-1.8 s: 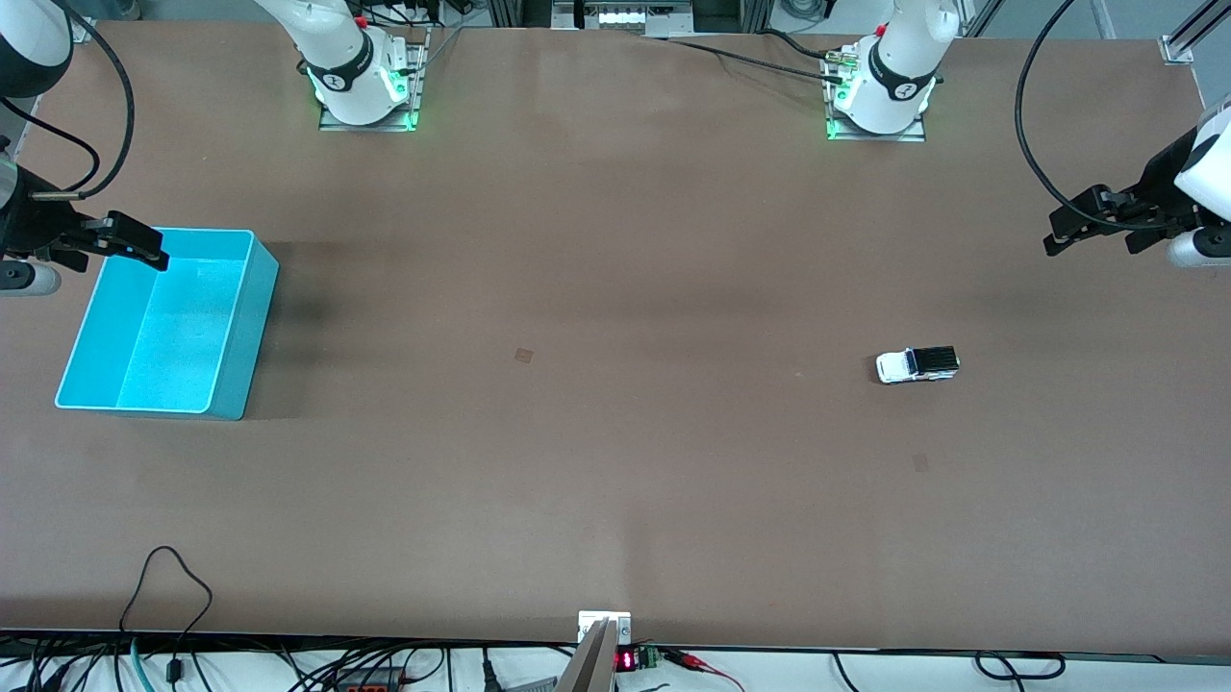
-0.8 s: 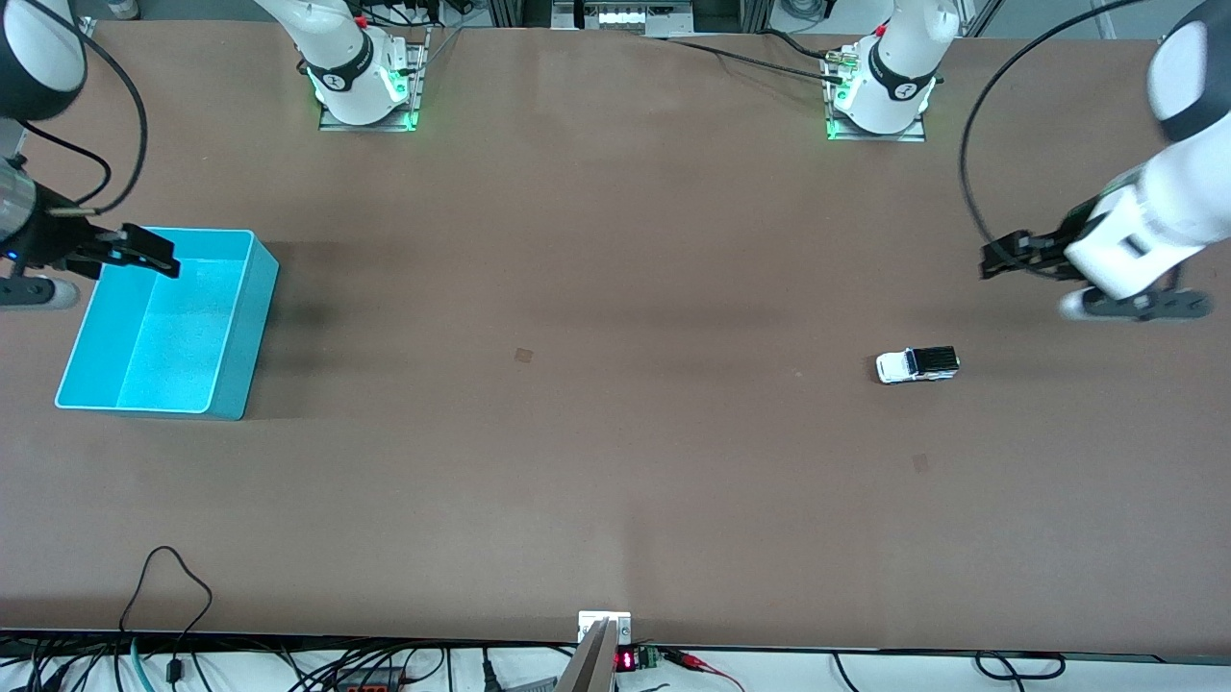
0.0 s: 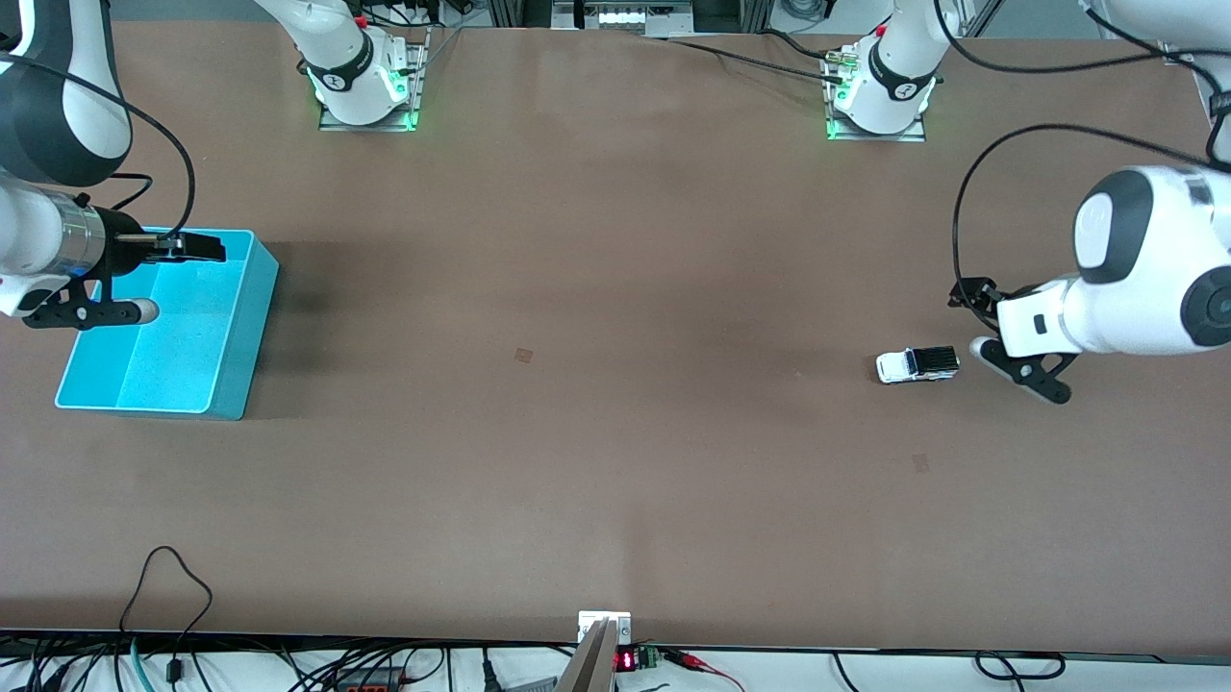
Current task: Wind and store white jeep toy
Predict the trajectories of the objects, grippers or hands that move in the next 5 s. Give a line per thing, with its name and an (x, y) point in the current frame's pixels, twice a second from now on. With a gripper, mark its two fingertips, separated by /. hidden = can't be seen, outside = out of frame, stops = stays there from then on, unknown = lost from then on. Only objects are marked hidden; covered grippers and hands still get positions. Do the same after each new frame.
robot's left gripper: (953, 300)/(1002, 331) (946, 338)/(973, 386) (942, 347)/(958, 397) (929, 335)/(939, 384) (926, 335)/(933, 384) (923, 330)/(931, 378) (924, 332)/(931, 380) (926, 337)/(933, 378) (924, 338)/(930, 378) stops

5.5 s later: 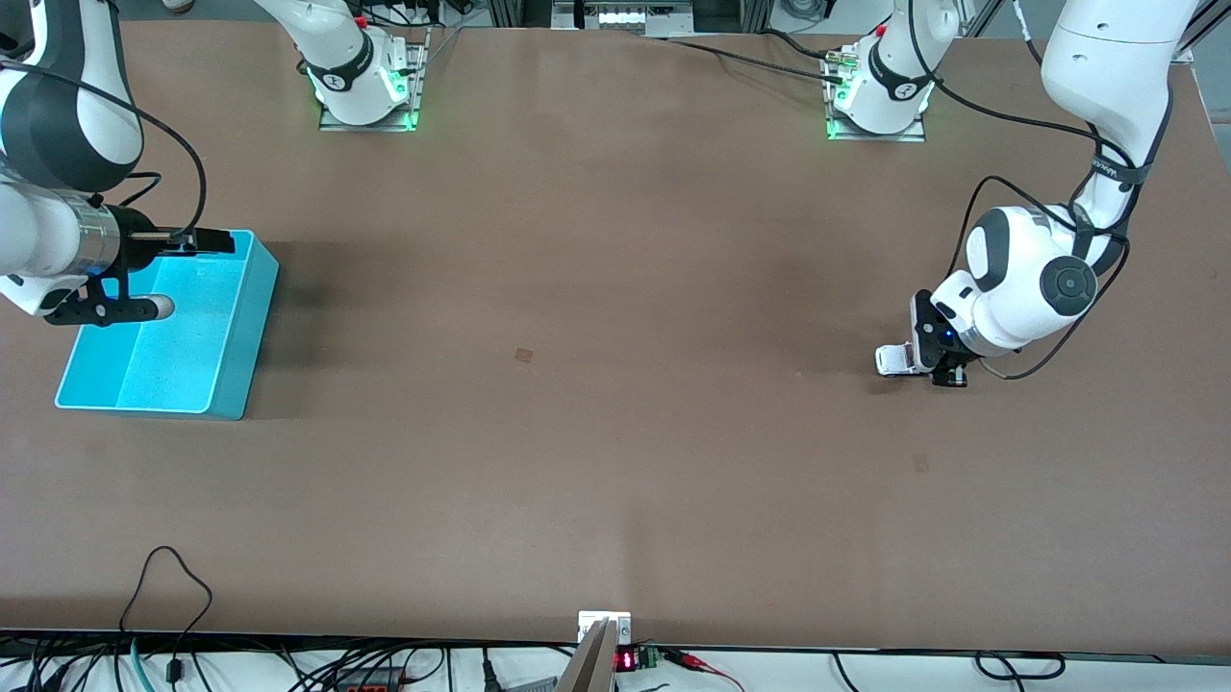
white toy jeep with black roof: (916, 359) (920, 358) (928, 358) (940, 358) (952, 358) (966, 358) (976, 358) (991, 358) (1000, 356) (993, 356) (937, 358)
robot's left gripper: (921, 346)/(924, 372) (924, 346)/(926, 372) (935, 346)/(937, 372) (945, 346)/(948, 372) (953, 346)/(956, 371) (970, 346)/(974, 371) (980, 345)/(984, 371) (995, 345)/(999, 371) (1010, 345)/(1014, 371) (996, 339)/(999, 374) (995, 327)/(996, 375)

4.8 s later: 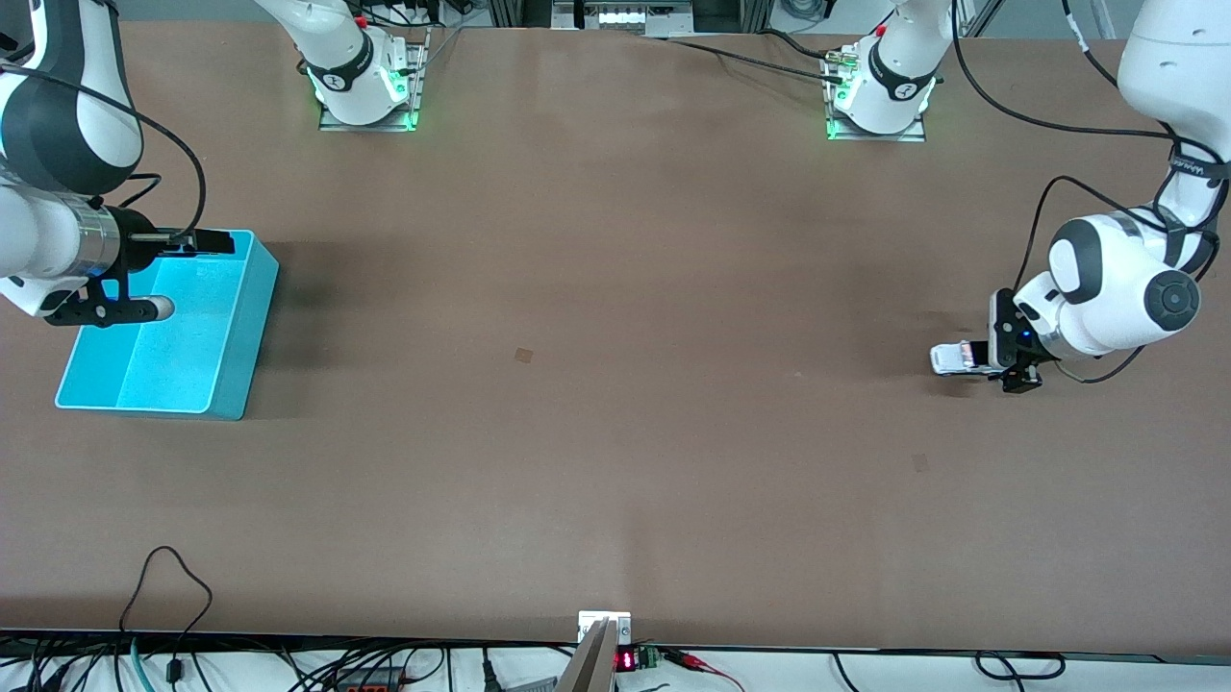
white toy jeep with black roof: (971, 358) (897, 359) (807, 361) (711, 363) (619, 363) (534, 365) (490, 365) (469, 365) stops
robot's left gripper: (990, 329)/(991, 377) (996, 327)/(998, 375) (989, 329)/(989, 378) (978, 337)/(976, 387) (970, 340)/(966, 389) (956, 340)/(965, 392) (939, 344)/(969, 393) (931, 361)/(978, 401) (936, 368)/(991, 392) (971, 339)/(1031, 347) (1020, 303)/(1085, 305)
robot's right gripper: (166, 248)/(228, 246) (166, 249)/(228, 247) (167, 249)/(229, 247) (167, 250)/(229, 248) (168, 242)/(229, 240) (163, 250)/(225, 249) (167, 280)/(228, 277) (212, 321)/(268, 296) (323, 348)/(357, 301) (419, 368)/(435, 318) (465, 373)/(475, 325)

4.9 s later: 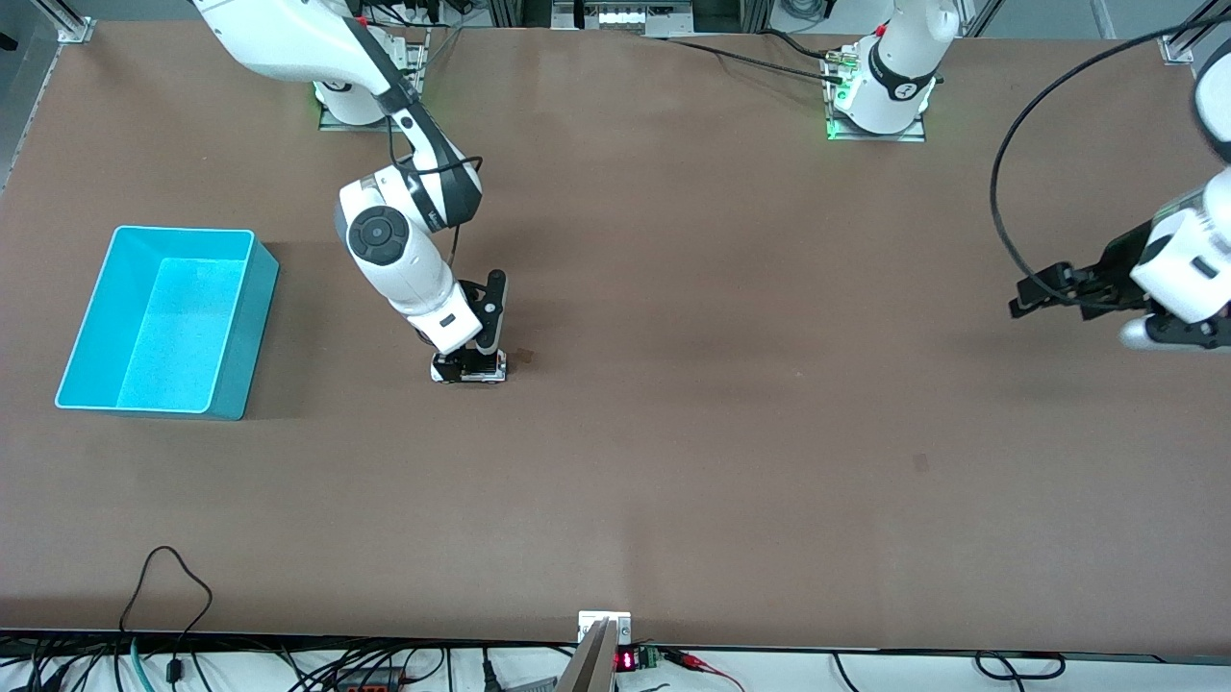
white toy jeep with black roof: (469, 365) (469, 365) (471, 358) (373, 350) (276, 342) (188, 327) (179, 330) (182, 329) (192, 327) (195, 327) (204, 331)
robot's left gripper: (1013, 311)/(1077, 313) (1031, 287)/(1099, 287) (1029, 275)/(1098, 275) (1044, 273)/(1116, 272) (1042, 267)/(1113, 266) stops
robot's right gripper: (463, 372)/(473, 324) (475, 376)/(483, 329) (481, 371)/(486, 343) (442, 392)/(452, 364) (278, 374)/(308, 352) (176, 344)/(210, 335) (154, 339)/(187, 337) (170, 342)/(201, 344) (179, 338)/(209, 342) stops

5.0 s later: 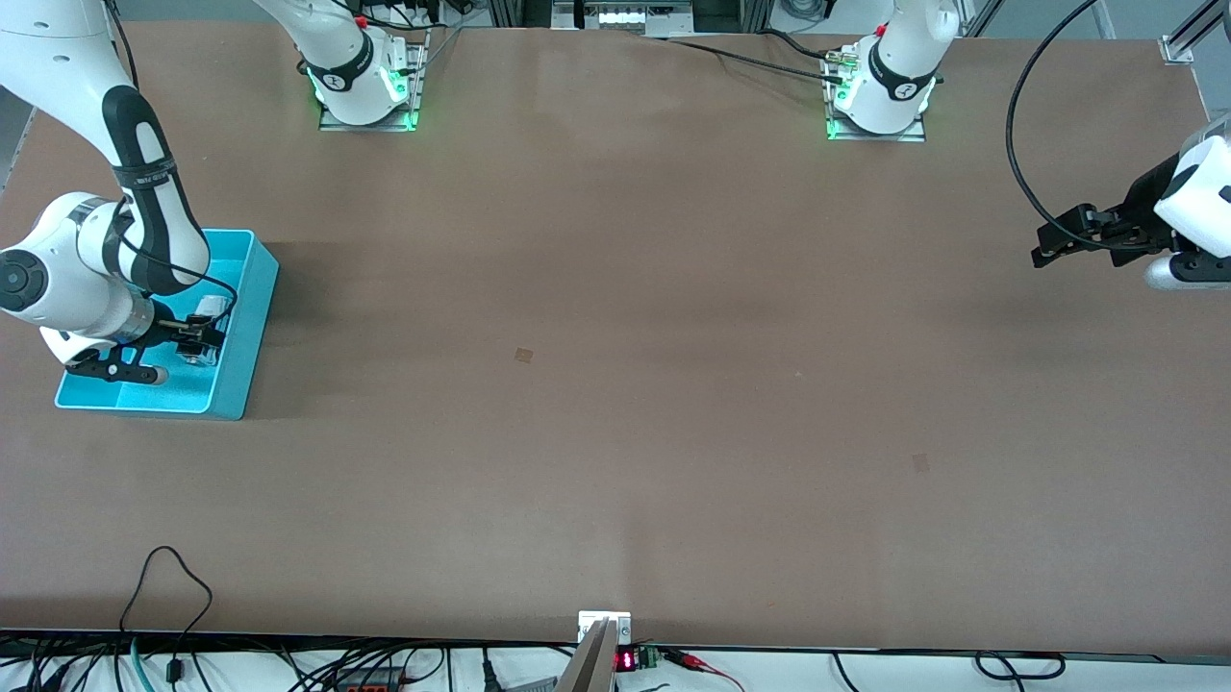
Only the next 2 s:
robot's right gripper: (172, 336)/(215, 343) (130, 323)/(186, 330) (45, 271)/(119, 273) (84, 238)/(162, 228) (120, 250)/(199, 241)

